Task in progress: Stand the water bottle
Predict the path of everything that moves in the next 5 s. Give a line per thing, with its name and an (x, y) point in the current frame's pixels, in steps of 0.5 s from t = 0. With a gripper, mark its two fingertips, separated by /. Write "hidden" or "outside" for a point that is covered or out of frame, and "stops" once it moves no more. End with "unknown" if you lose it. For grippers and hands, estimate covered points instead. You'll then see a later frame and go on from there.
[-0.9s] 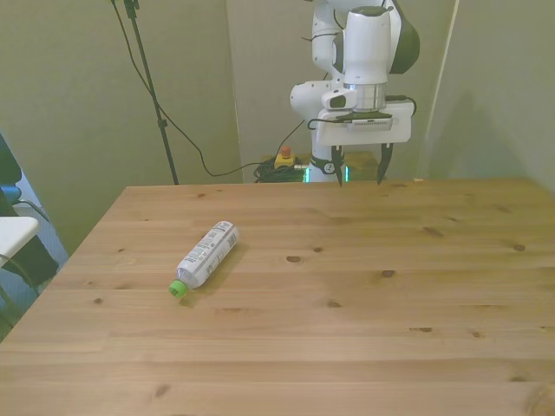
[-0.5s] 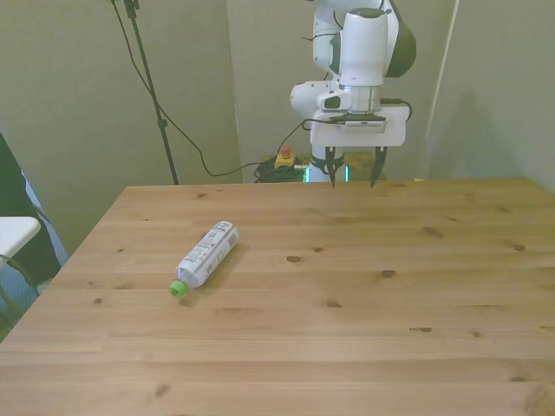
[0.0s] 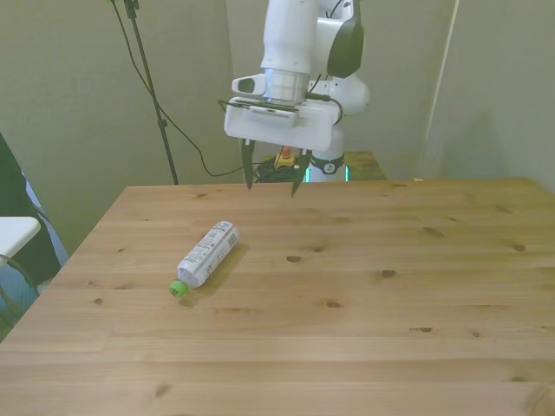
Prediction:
water bottle with green cap: (207, 255) (207, 255) (207, 255) (207, 255) (209, 255) (218, 254) (242, 249) (283, 233) (312, 212) (330, 207) (343, 237)
gripper: (253, 185)/(292, 193) (182, 215)/(220, 227) (166, 262)/(202, 277) (168, 280)/(202, 295) (167, 282)/(200, 298) (178, 287)/(197, 296) (203, 281)/(212, 285) (272, 201)/(285, 204) (317, 167)/(328, 171) (316, 172)/(327, 178) (335, 205)/(346, 212)

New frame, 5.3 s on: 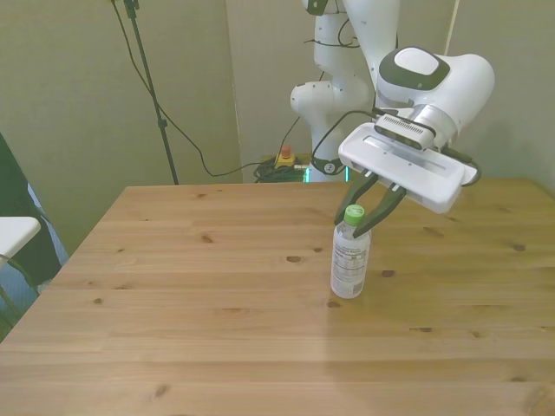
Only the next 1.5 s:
gripper: (342, 221)/(354, 228) (345, 223)/(357, 230) (344, 215)/(368, 229) (350, 174)/(394, 191)

